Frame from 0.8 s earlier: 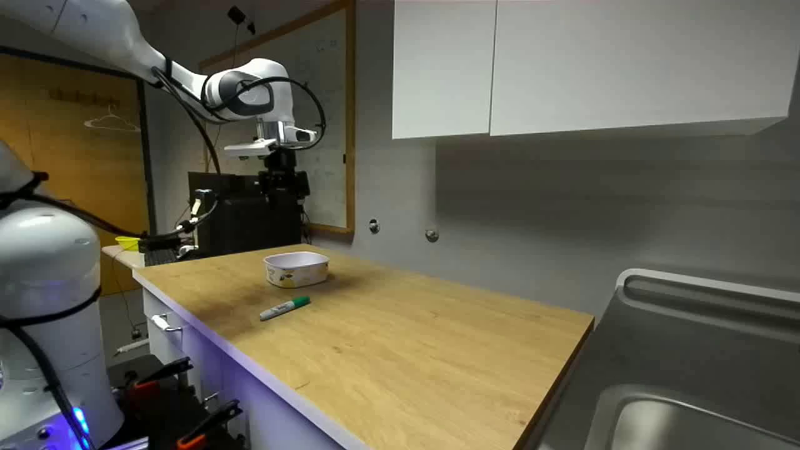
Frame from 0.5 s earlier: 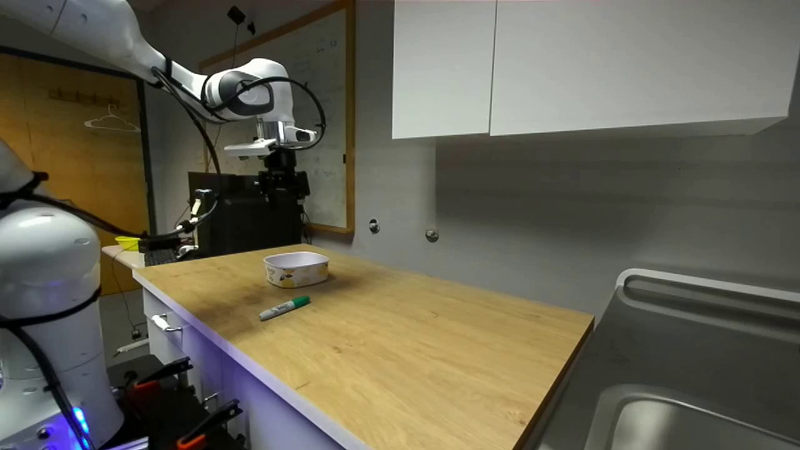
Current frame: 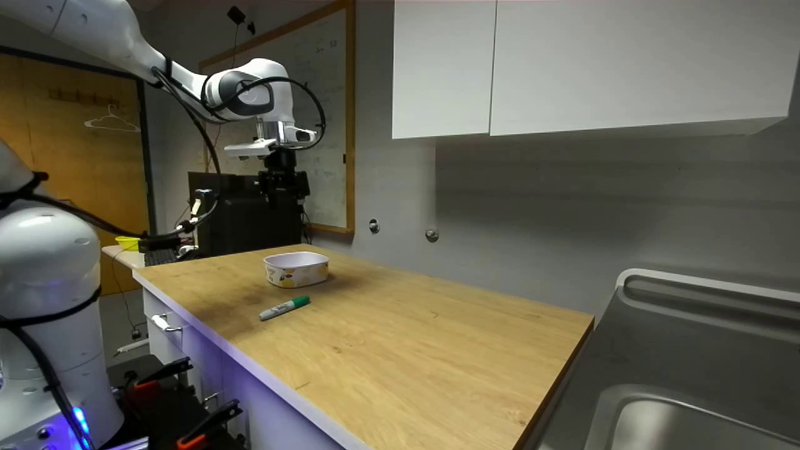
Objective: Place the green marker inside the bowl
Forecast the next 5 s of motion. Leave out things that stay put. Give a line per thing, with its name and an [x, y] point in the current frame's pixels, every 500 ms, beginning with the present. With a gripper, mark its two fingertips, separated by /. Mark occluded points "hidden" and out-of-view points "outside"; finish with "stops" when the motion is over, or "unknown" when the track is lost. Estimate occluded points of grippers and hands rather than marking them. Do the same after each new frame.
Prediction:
green-capped marker: [285, 307] [285, 307] [285, 307] [285, 307] [285, 307] [285, 307] [285, 307] [286, 308] [289, 308] [291, 309] [285, 289]
gripper: [300, 212]/[276, 210] [300, 212]/[276, 210] [312, 231]/[289, 228] [314, 270]/[293, 263] [301, 301]/[280, 292] [296, 305]/[274, 296] [297, 302]/[272, 296] [309, 308]/[287, 302] [309, 304]/[301, 302] [311, 303]/[305, 301] [309, 291]/[303, 289]

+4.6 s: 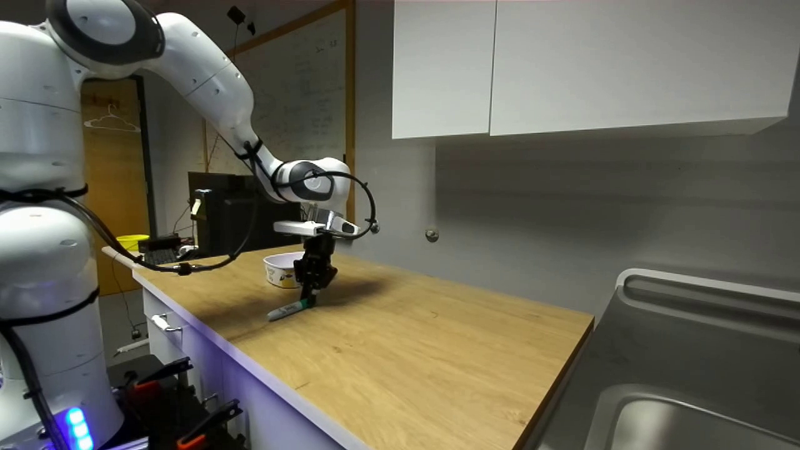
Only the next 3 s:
green-capped marker: [291, 309] [284, 284] [277, 259] [270, 237] [272, 244] [283, 248] [288, 254]
gripper: [311, 303]/[305, 301] [307, 283]/[302, 281] [296, 240]/[291, 240] [284, 230]/[279, 230] [286, 238]/[281, 238] [299, 241]/[293, 242] [302, 250]/[297, 251]

